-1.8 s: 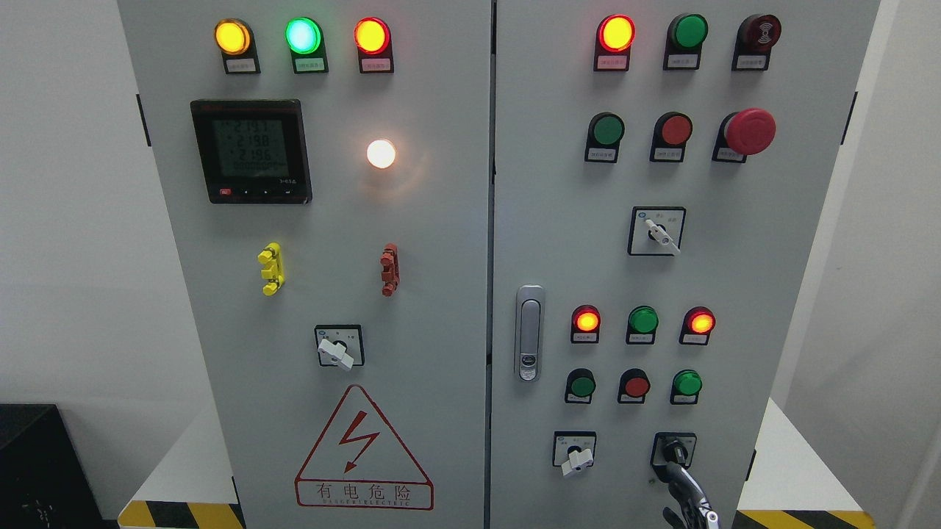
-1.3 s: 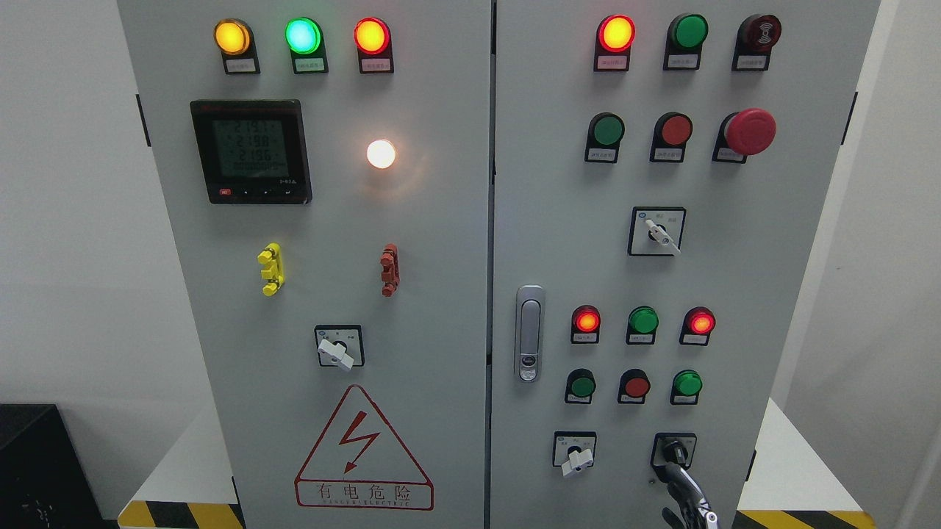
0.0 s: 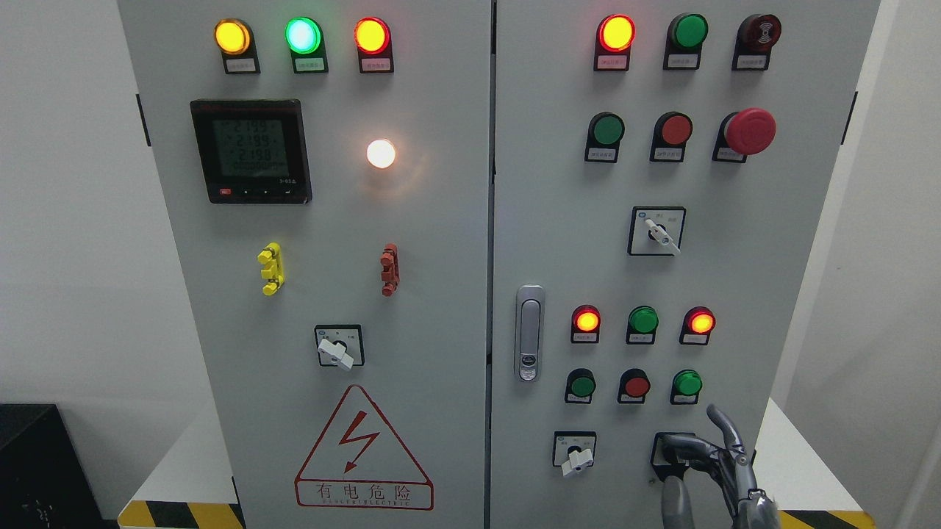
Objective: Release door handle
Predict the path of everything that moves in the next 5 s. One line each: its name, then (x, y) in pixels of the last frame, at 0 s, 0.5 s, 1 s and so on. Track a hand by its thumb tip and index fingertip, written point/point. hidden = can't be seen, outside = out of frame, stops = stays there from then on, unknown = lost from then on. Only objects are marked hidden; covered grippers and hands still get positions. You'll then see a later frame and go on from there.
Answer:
right robot hand: (672, 478)/(712, 408) (627, 469)/(674, 390) (582, 472)/(629, 386) (545, 465)/(590, 379) (521, 455)/(564, 371) (503, 451)/(541, 369) (496, 446)/(532, 366) (494, 442)/(530, 363) stops

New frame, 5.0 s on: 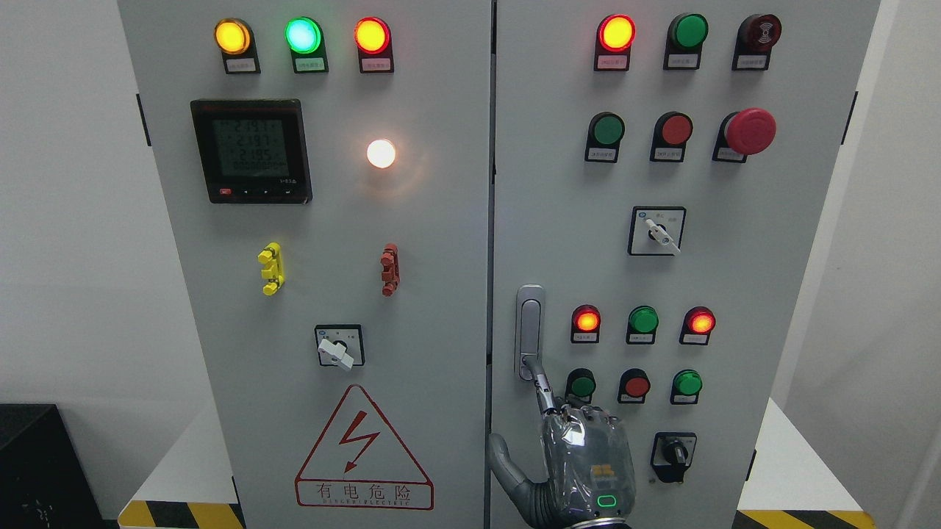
right robot hand: (494, 435)/(526, 359) (494, 436)/(528, 359) (494, 436)/(529, 359) (494, 438)/(529, 359) (494, 440)/(529, 360) (494, 442)/(529, 361) (494, 445)/(529, 364) (496, 447)/(531, 366) (495, 452)/(531, 369) stops

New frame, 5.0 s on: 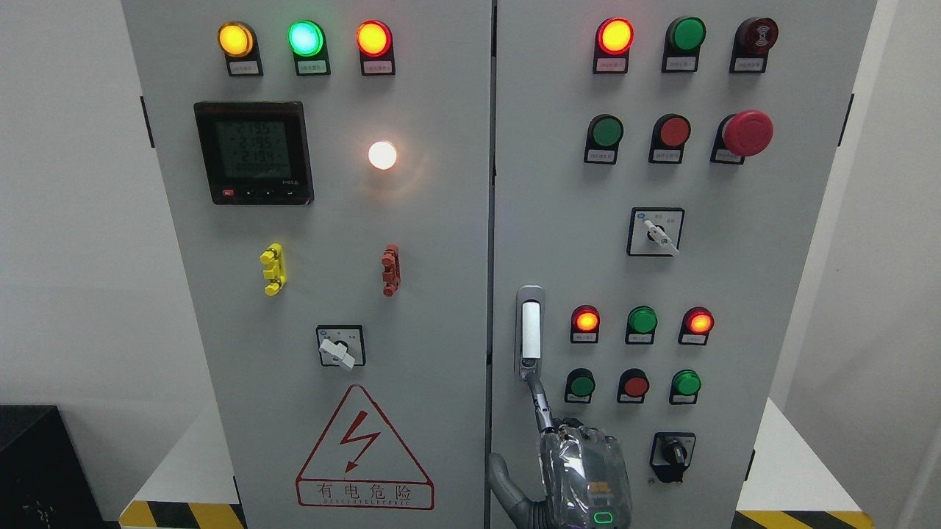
right robot hand: (494, 456)/(531, 372) (494, 454)/(529, 372) (493, 454)/(529, 372) (494, 450)/(531, 371) (495, 446)/(532, 369) (497, 441)/(531, 376) (498, 438)/(532, 390) (497, 436)/(537, 407) (496, 434)/(542, 424) (499, 418)/(547, 417) (505, 393)/(553, 395)

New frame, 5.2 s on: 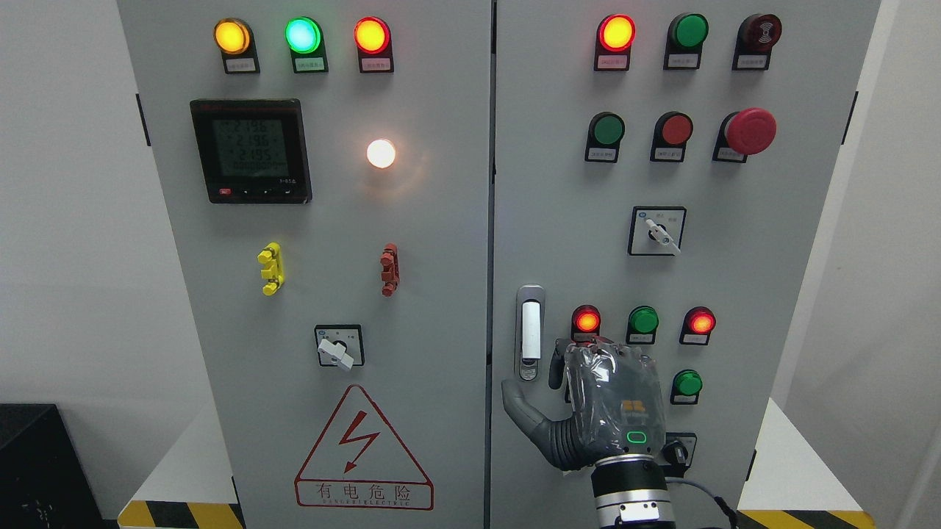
right robot hand: (507, 382)/(556, 385) (510, 369)/(556, 373) (513, 363)/(557, 369) (514, 362)/(560, 368) (515, 358)/(562, 363) (518, 355)/(564, 361) (522, 352)/(566, 360) (525, 350)/(568, 360) (528, 349)/(570, 360) stops

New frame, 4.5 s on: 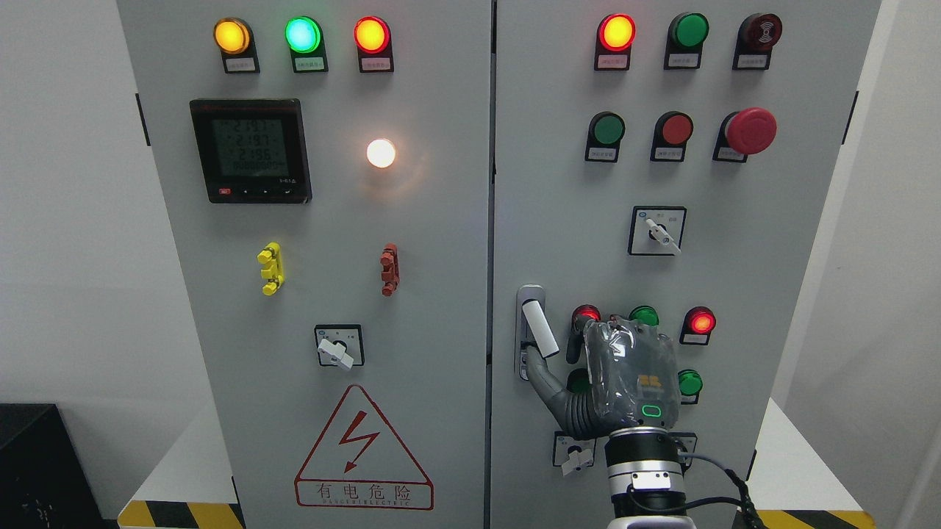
right robot hand: (531, 348)/(572, 360) (535, 347)/(574, 359) (539, 346)/(577, 358) (543, 345)/(579, 357) (546, 344)/(581, 356) (548, 342)/(584, 356) (550, 341)/(586, 355) (554, 340)/(589, 353) (557, 339)/(592, 352) stops

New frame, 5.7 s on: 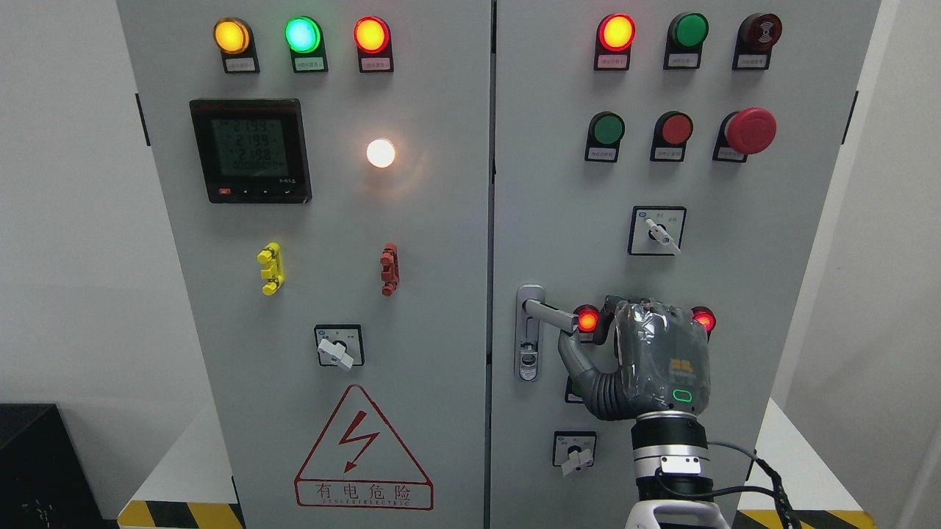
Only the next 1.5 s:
right robot hand: (565, 334)/(598, 342) (562, 357)/(590, 365) (559, 380)/(581, 388) (586, 418)/(618, 412)

